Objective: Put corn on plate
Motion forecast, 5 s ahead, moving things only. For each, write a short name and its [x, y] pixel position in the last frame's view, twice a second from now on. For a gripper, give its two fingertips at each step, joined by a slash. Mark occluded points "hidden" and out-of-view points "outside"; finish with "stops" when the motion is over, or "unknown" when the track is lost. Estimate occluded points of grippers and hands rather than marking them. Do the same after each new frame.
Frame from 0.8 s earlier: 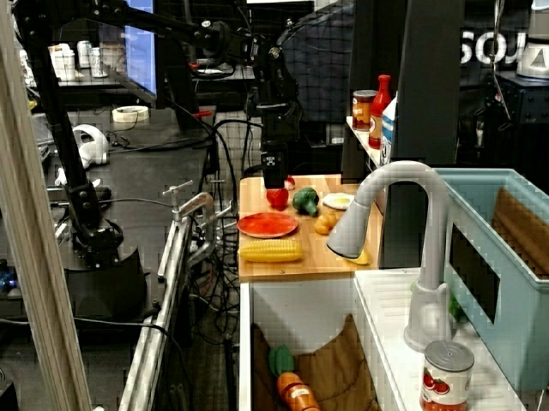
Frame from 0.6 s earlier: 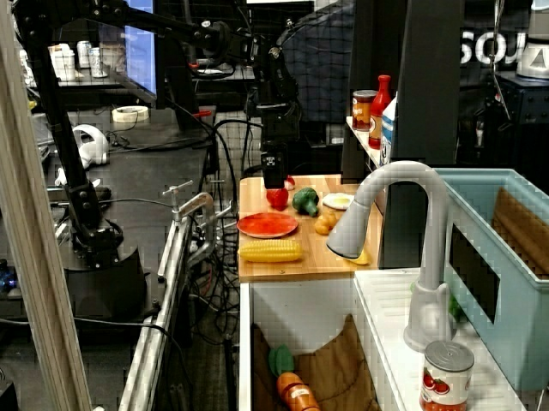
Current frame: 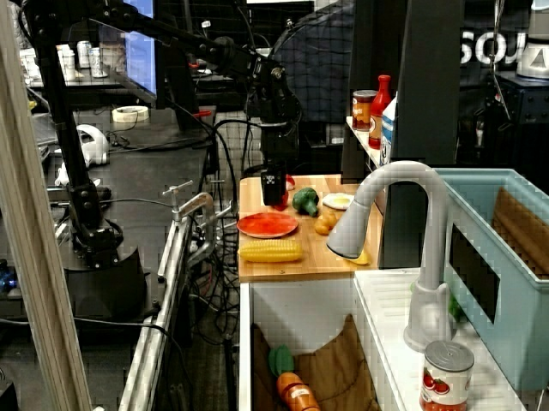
yellow corn cob: [271, 251] [271, 251] [271, 251] [271, 251] [269, 250] [277, 234] [286, 217] [287, 180] [263, 190] [266, 205] [274, 199]
black robot gripper: [273, 204]/[274, 187] [279, 226]/[279, 208] [281, 241]/[280, 223] [278, 246]/[277, 228] [269, 253]/[268, 241] [277, 238]/[277, 226] [285, 224]/[286, 212] [286, 187]/[288, 176] [261, 198]/[263, 186] [262, 213]/[265, 201] [271, 208]/[274, 196]

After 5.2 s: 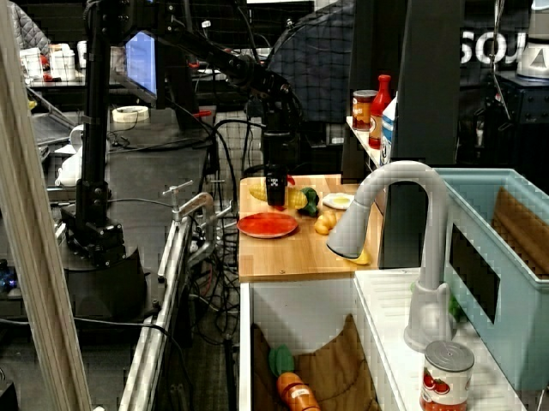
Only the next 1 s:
yellow corn cob: [279, 195] [272, 214] [269, 220]

